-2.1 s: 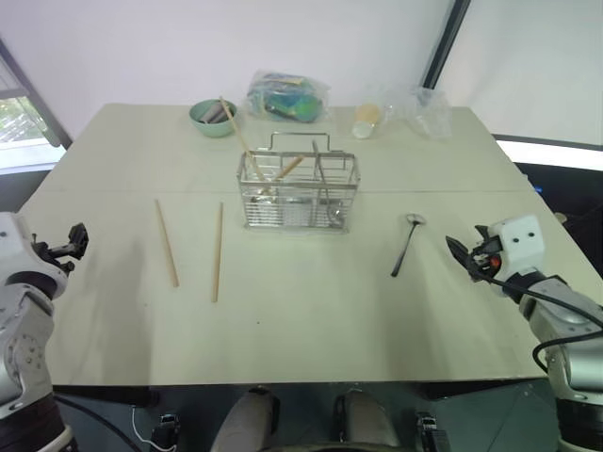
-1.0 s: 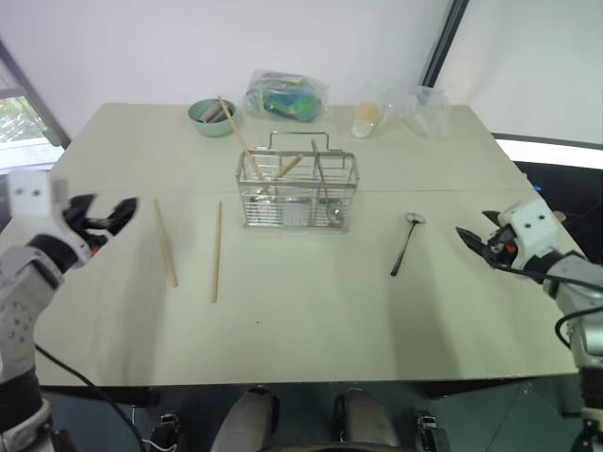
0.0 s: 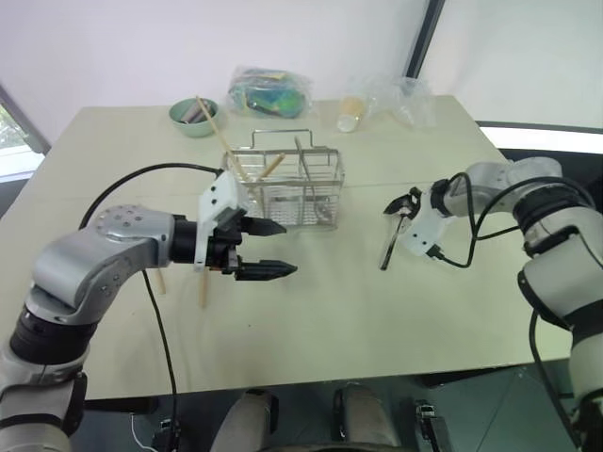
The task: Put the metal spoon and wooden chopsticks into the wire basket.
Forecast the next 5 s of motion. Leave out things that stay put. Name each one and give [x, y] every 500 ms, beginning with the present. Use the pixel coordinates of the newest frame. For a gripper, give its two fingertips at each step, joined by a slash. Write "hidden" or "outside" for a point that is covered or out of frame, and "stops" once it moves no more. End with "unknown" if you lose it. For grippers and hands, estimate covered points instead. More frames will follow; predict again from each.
metal spoon: [395, 236] [386, 234] [373, 207] [350, 108] [316, 145] [312, 188] [312, 190] [316, 191] [321, 191] stops
wooden chopstick: [152, 250] [146, 253] [146, 253] [153, 250] [153, 250] [153, 250] [153, 250] [156, 248] [159, 246] [158, 213] [170, 77]
wooden chopstick: [204, 257] [200, 260] [200, 260] [205, 256] [205, 256] [205, 256] [205, 256] [209, 256] [213, 254] stops
plastic bag of blue-green items: [269, 92] [262, 93] [262, 93] [270, 95] [271, 94] [269, 95] [269, 96] [274, 97] [281, 97] [286, 96] [284, 93]
left gripper: [298, 268]/[287, 231] [294, 251]/[279, 216] [285, 228]/[267, 193] [264, 194]/[240, 161] [261, 181]/[235, 149] [235, 177]/[205, 148] [153, 180]/[115, 171] [154, 211]/[119, 207] [167, 231]/[140, 229] [163, 198]/[148, 198] [166, 57]/[159, 57]
right gripper: [400, 217]/[383, 212] [391, 228]/[387, 225] [359, 208]/[359, 204] [339, 122]/[341, 115] [312, 152]/[319, 142] [311, 174]/[337, 143] [347, 179]/[369, 146] [353, 194]/[372, 161] [352, 199]/[372, 168] [351, 199]/[372, 171] [348, 215]/[370, 184]

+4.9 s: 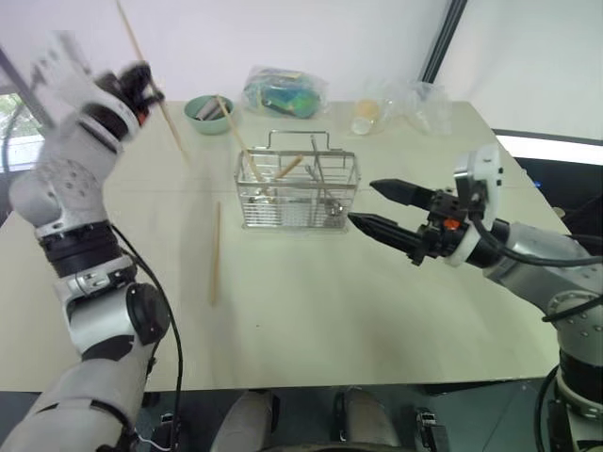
wooden chopstick: [152, 80] [243, 64] [257, 97] [271, 131] [279, 144] stops
wooden chopstick: [216, 253] [215, 253] [215, 253] [216, 253] [216, 253] [217, 252] [219, 253] [201, 200] [170, 110] [182, 67] [229, 109]
left gripper: [147, 64]/[139, 64] [241, 26]/[235, 27] [234, 28]/[211, 30] [227, 30]/[187, 32] [208, 131]/[167, 124] [225, 211]/[193, 203] [229, 221]/[209, 218] [194, 161]/[186, 160] [145, 62]/[136, 61] [161, 8]/[149, 8] [230, 36]/[199, 35]
right gripper: [348, 215]/[369, 184] [350, 214]/[375, 186] [356, 206]/[383, 179] [363, 197]/[391, 172] [356, 230]/[380, 198] [349, 247]/[370, 210] [346, 242]/[371, 208] [348, 238]/[373, 205] [351, 233]/[376, 201] [353, 230]/[378, 198] [357, 225]/[384, 195]

